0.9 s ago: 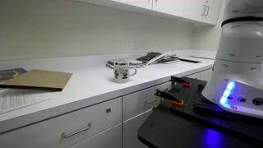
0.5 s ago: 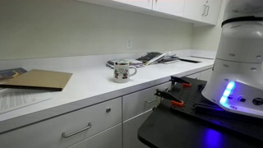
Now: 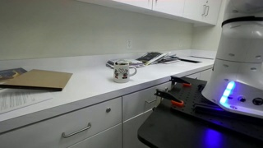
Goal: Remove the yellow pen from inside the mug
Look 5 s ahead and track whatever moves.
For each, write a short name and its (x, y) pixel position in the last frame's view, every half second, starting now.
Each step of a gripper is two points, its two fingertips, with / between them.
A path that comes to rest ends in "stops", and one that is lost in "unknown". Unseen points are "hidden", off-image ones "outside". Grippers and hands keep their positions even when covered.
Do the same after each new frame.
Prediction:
yellow and black pen: (121, 71) (121, 71) (121, 71) (121, 71) (121, 71) (121, 71) (121, 71) (120, 69) (117, 62) (113, 52) (108, 57)
gripper: outside (128, 31)/(116, 29) (128, 39)/(117, 39) (128, 41)/(118, 42) (126, 49)/(118, 50) (124, 59)/(118, 61) (122, 63)/(117, 65) (118, 66)/(117, 67) (116, 62)/(115, 63) (110, 45)/(109, 45) (105, 49)/(103, 49)

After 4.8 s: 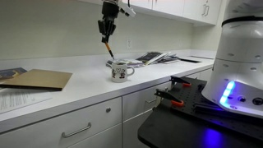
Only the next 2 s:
yellow and black pen: (109, 50) (107, 67) (102, 75) (96, 81) (92, 86)
gripper: (106, 42)/(104, 42) (103, 61)/(101, 61) (96, 76)/(94, 76) (92, 72)/(84, 74) (98, 61)/(88, 63)

